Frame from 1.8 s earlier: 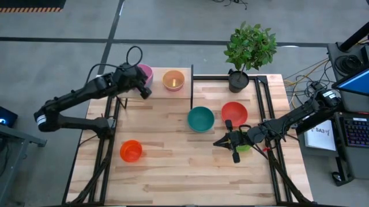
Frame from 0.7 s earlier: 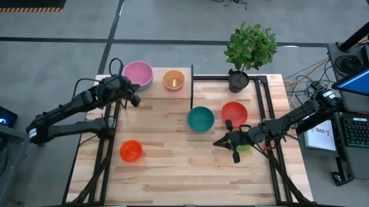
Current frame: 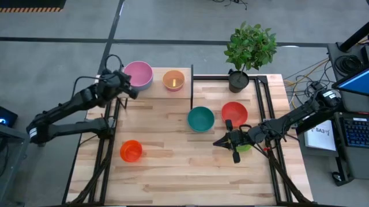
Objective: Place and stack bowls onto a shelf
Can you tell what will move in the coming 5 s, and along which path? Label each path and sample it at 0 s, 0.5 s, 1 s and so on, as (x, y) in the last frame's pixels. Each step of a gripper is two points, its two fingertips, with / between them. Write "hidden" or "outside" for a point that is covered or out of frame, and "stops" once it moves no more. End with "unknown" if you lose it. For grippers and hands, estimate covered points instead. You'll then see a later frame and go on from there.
small green bowl: (242, 142) (242, 142) (242, 142) (242, 142) (242, 142) (242, 142) (242, 142) (242, 142) (242, 142) (239, 145) (225, 141)
robot's left gripper: (131, 76)/(131, 76) (131, 79)/(131, 79) (140, 84)/(140, 84) (151, 99)/(151, 99) (155, 110)/(155, 110) (162, 113)/(162, 113) stops
robot's right gripper: (213, 144)/(213, 144) (213, 144)/(213, 144) (212, 142)/(212, 142) (207, 136)/(207, 136) (206, 135)/(206, 135) (209, 137)/(209, 137) (223, 144)/(224, 144) (229, 144)/(234, 141) (228, 145)/(232, 143) (232, 148)/(233, 147) (217, 153)/(217, 153)

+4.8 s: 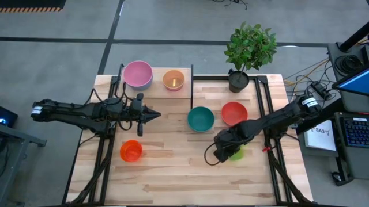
small green bowl: (234, 149) (213, 128) (193, 106) (178, 92) (174, 78) (174, 76) (174, 79) stops
robot's left gripper: (161, 114)/(161, 114) (161, 114)/(161, 114) (158, 112)/(158, 112) (149, 110)/(149, 110) (146, 110)/(146, 110) (146, 110)/(146, 110) (146, 110)/(146, 110) (147, 111)/(147, 111) (147, 109)/(147, 109) (157, 116)/(157, 116) (158, 127)/(158, 127)
robot's right gripper: (227, 155)/(227, 155) (203, 138)/(204, 138) (192, 116)/(192, 116) (173, 99)/(173, 98) (173, 87)/(173, 87) (175, 85)/(175, 84) (174, 86)/(174, 81) (178, 107)/(177, 104) (191, 140)/(191, 138) (205, 150)/(204, 149) (205, 150)/(205, 149)

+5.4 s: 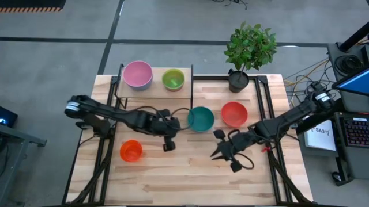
teal bowl: (201, 119) (201, 119) (201, 119) (201, 119) (196, 125) (172, 101) (140, 76) (130, 69) (134, 72) (137, 74) (137, 74)
robot's left gripper: (176, 131)/(176, 131) (193, 134)/(193, 135) (199, 129)/(199, 136) (198, 128)/(198, 133) (197, 140)/(197, 140) (176, 119)/(176, 119) (150, 85)/(150, 85) (140, 79)/(140, 79) (141, 77)/(143, 80) (146, 75)/(149, 79) (148, 74)/(148, 74)
robot's right gripper: (211, 159)/(210, 157) (219, 166)/(218, 164) (222, 164)/(221, 162) (222, 164)/(221, 162) (221, 163)/(220, 161) stops

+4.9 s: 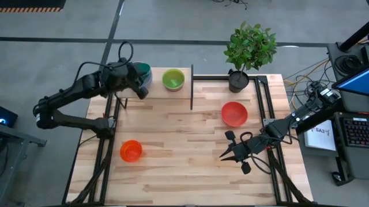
robot's left gripper: (147, 73)/(148, 74) (147, 75)/(147, 75) (148, 79)/(148, 79) (137, 75)/(137, 75) (137, 82)/(137, 82) (145, 86)/(145, 86) (157, 116)/(157, 116) (150, 150)/(150, 150) (141, 159)/(141, 159) (136, 154)/(138, 156) (137, 154)/(142, 158)
robot's right gripper: (220, 160)/(220, 158) (220, 160)/(219, 159) (220, 160)/(219, 159) (220, 160)/(219, 158) (220, 160)/(219, 159) (218, 155)/(217, 153) (216, 149)/(216, 147) stops

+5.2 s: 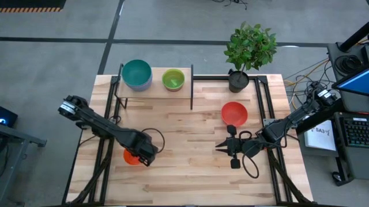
small orange bowl: (134, 154) (135, 154) (135, 155) (144, 157) (147, 158) (147, 158) (147, 157) (151, 151) (170, 125) (174, 91) (172, 73)
robot's left gripper: (138, 154)/(143, 158) (141, 155)/(146, 160) (144, 159)/(146, 161) (162, 164)/(162, 164) (158, 159)/(160, 162) (155, 159)/(160, 164) (155, 160)/(159, 164) (157, 164)/(157, 164) (171, 138)/(171, 138) (175, 94)/(175, 94) (174, 81)/(174, 81)

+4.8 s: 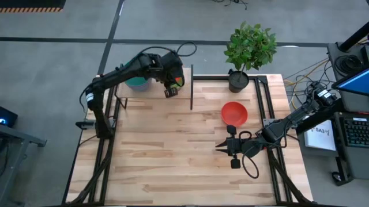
robot's left gripper: (175, 81)/(175, 81) (175, 82)/(175, 82) (173, 83)/(173, 83) (171, 82)/(172, 86) (178, 76)/(180, 83) (186, 85)/(187, 91) (177, 106)/(178, 112) (157, 93)/(161, 98) (153, 94)/(156, 99) (151, 94)/(154, 99) (141, 93)/(144, 97)
robot's right gripper: (216, 150)/(215, 148) (216, 150)/(215, 148) (216, 150)/(215, 148) (216, 150)/(216, 148) (216, 150)/(216, 148) (216, 150)/(216, 148) (215, 150)/(215, 148) (211, 132)/(213, 129) (222, 124)/(225, 122) (222, 122)/(225, 120) (221, 123)/(221, 123)

